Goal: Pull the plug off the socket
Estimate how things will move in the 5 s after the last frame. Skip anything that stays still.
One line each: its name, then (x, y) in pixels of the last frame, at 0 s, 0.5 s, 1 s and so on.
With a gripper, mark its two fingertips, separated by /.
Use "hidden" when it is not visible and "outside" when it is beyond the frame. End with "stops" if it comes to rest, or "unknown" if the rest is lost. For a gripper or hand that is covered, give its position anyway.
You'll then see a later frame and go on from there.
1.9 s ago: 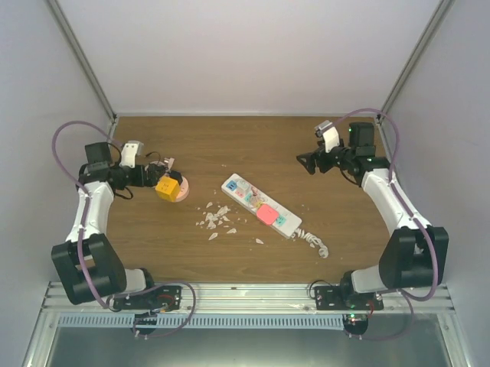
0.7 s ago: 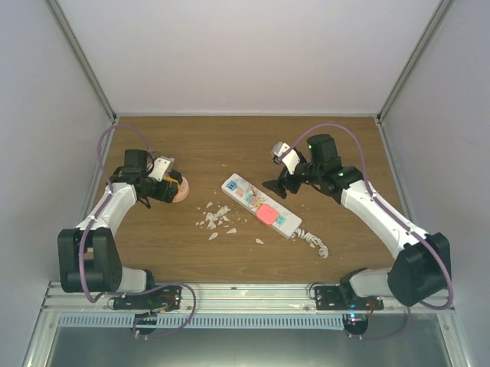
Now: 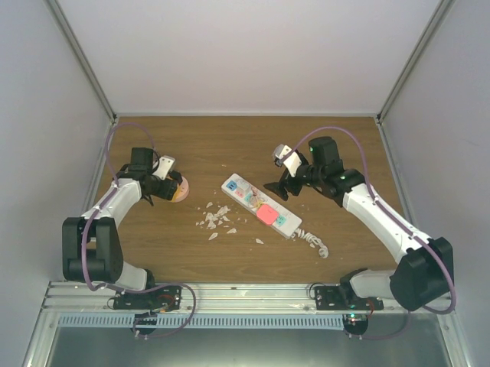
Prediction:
yellow cube plug: (168, 189) (171, 193) (177, 206) (189, 227) (206, 237) (213, 240) stops
round pink socket: (175, 189) (177, 193) (185, 207) (200, 229) (217, 241) (223, 245) stops
black plug adapter with thin cord: (176, 177) (179, 181) (188, 196) (205, 221) (223, 236) (230, 241) stops
robot's left gripper: (158, 183)/(176, 189) (161, 183)/(176, 190) (169, 197)/(180, 208) (187, 216)/(192, 232) (208, 227)/(208, 245) (217, 224)/(215, 252) (209, 223)/(209, 253) (209, 226)/(210, 254) (211, 228)/(211, 255) (213, 228)/(213, 250) (212, 228)/(212, 247)
robot's right gripper: (265, 186)/(278, 162) (265, 187)/(279, 162) (266, 189)/(279, 164) (266, 193)/(278, 166) (268, 200)/(278, 173) (262, 212)/(267, 182) (240, 241)/(236, 213) (231, 251)/(228, 230) (230, 248)/(228, 232) stops

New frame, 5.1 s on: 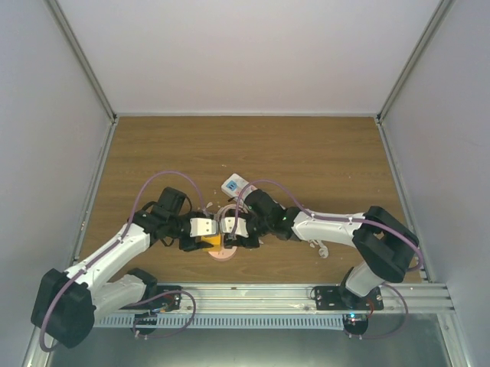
robot's right gripper: (226, 245)/(225, 233) (225, 245)/(223, 233) (232, 237)/(232, 215) (238, 248)/(236, 229) (232, 247)/(230, 231) (231, 245)/(230, 235) (230, 245)/(229, 235) (228, 244)/(227, 234) (226, 244)/(224, 234) (225, 242)/(223, 232) (223, 240)/(222, 230)

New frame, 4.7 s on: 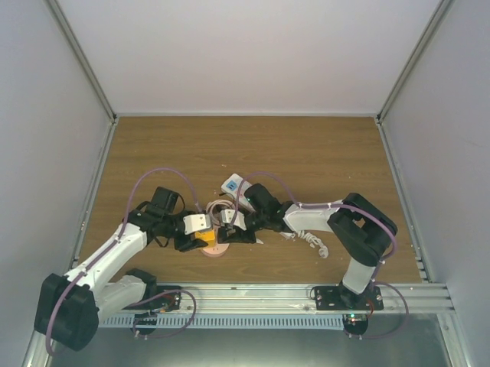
yellow cube plug: (204, 236) (204, 235) (205, 232) (207, 226) (196, 211) (180, 176) (165, 145) (154, 140) hidden hidden hidden
robot's left gripper: (205, 226)/(207, 244) (205, 227)/(208, 245) (205, 223)/(208, 240) (208, 217)/(209, 236) (196, 203)/(200, 221) (178, 171)/(185, 187) (159, 136)/(164, 153) (151, 133)/(151, 149) (145, 132)/(139, 146) (143, 131)/(137, 145) (144, 128)/(136, 145)
robot's right gripper: (224, 241)/(223, 231) (223, 240)/(222, 230) (223, 239)/(222, 230) (223, 237)/(222, 227) (227, 240)/(226, 223) (230, 238)/(231, 211) (238, 229)/(240, 201) (239, 228)/(242, 200) (240, 229)/(242, 201) (240, 231)/(242, 203) (240, 233)/(242, 205)

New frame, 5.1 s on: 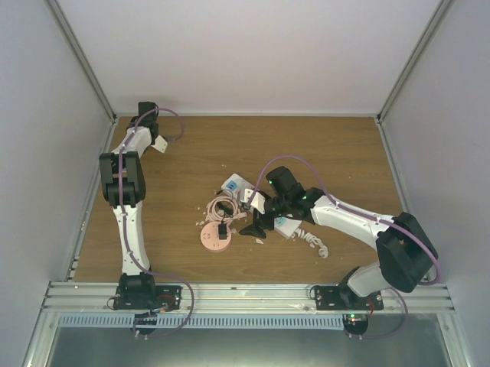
robot's left gripper: (144, 128)/(136, 145) (147, 122)/(138, 145) (147, 109)/(150, 138) (160, 124)/(177, 151) (190, 186)/(200, 211) (204, 213)/(213, 235) (204, 217)/(212, 235) (205, 219)/(213, 235) (207, 223)/(213, 239) (209, 224)/(215, 240) (210, 225)/(216, 240)
robot's right gripper: (240, 233)/(242, 206) (240, 233)/(242, 206) (240, 232)/(243, 204) (241, 232)/(242, 204) (238, 237)/(237, 210) (230, 243)/(229, 221) (228, 240)/(227, 222) (224, 240)/(223, 225) (223, 237)/(223, 228) stops

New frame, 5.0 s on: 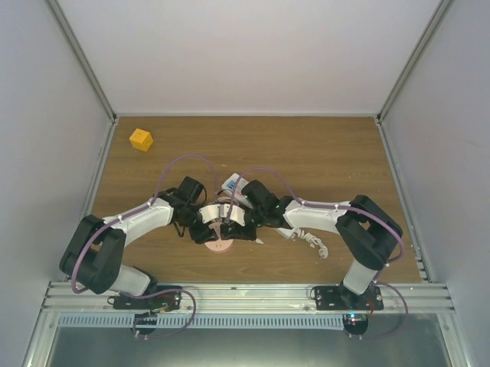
black plug adapter with thin cord: (224, 232) (227, 232) (227, 232) (225, 232) (226, 223) (233, 181) (233, 166) (228, 166) (225, 167) (222, 166) (207, 151)
robot's left gripper: (210, 225)/(216, 240) (213, 226)/(218, 240) (213, 226)/(218, 241) (214, 223)/(219, 237) (208, 211)/(215, 230) (202, 178)/(213, 198) (212, 169)/(221, 187) (217, 162)/(227, 179) (219, 165)/(227, 178) (218, 164)/(223, 173) (200, 153)/(204, 157)
robot's right gripper: (226, 236)/(226, 227) (227, 239)/(227, 229) (227, 238)/(227, 228) (227, 236)/(227, 227) (226, 229)/(226, 220) (233, 187)/(235, 179) (233, 170)/(236, 164) (227, 170)/(230, 167) (223, 170)/(226, 167) (223, 167)/(225, 165) (223, 174)/(229, 164)

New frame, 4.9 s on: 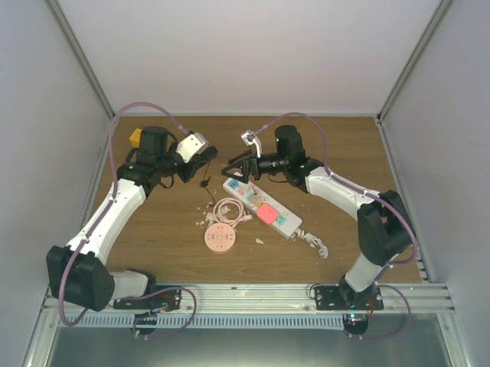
black plug adapter with thin cord: (209, 154) (193, 142) (180, 143) (171, 144) (170, 147) (169, 149) (169, 149) (169, 149) hidden (169, 149) (169, 149)
white power strip with red plug: (262, 205) (262, 205) (262, 205) (262, 205) (262, 205) (262, 205) (261, 204) (251, 198) (245, 193) stops
robot's left gripper: (202, 155)/(206, 160) (193, 137)/(197, 140) (179, 142)/(183, 143) (168, 148)/(172, 148) (160, 148)/(172, 148) (154, 146)/(173, 152) (168, 155)/(185, 167) (180, 162)/(192, 175) (212, 176)/(223, 192) (214, 176)/(227, 191) (217, 175)/(227, 184)
robot's right gripper: (222, 172)/(229, 164) (232, 182)/(238, 162) (245, 190)/(254, 167) (258, 198)/(270, 174) (273, 208)/(285, 184) (279, 222)/(289, 197) (282, 233)/(290, 209) (273, 222)/(280, 200) (264, 215)/(272, 192) (261, 213)/(269, 189) (261, 212)/(267, 190)

